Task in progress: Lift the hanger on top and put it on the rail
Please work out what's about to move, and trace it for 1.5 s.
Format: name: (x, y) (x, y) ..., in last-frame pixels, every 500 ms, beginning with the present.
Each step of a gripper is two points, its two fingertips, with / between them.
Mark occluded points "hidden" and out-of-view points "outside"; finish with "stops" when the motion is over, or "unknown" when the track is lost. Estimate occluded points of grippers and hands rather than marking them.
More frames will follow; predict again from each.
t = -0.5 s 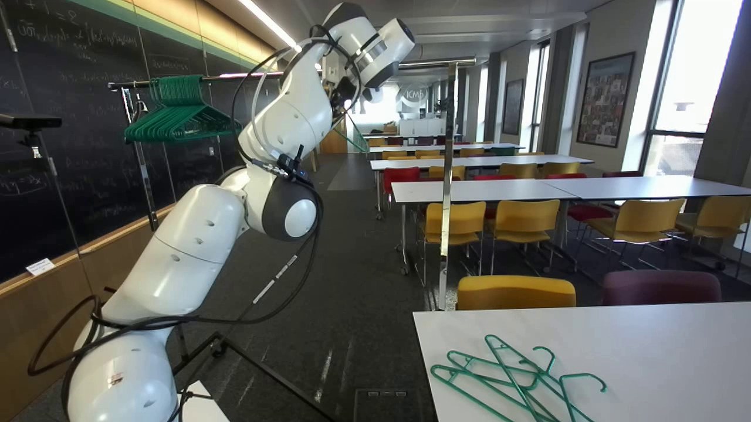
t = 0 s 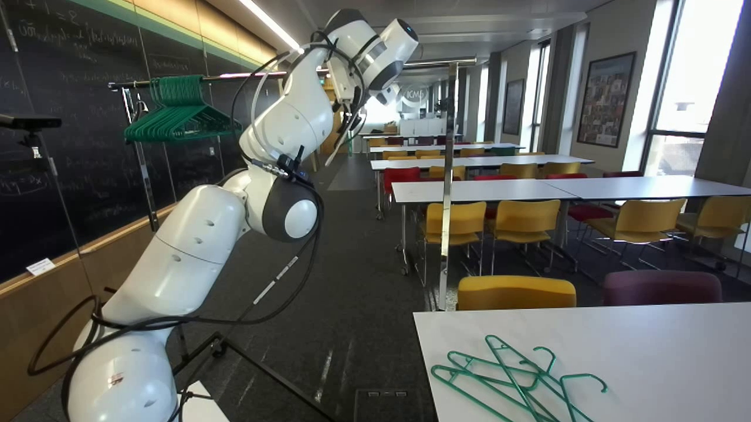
gripper: (340, 133)/(334, 114) (395, 156)/(380, 138) (431, 177)/(408, 167) (436, 192)/(411, 184)

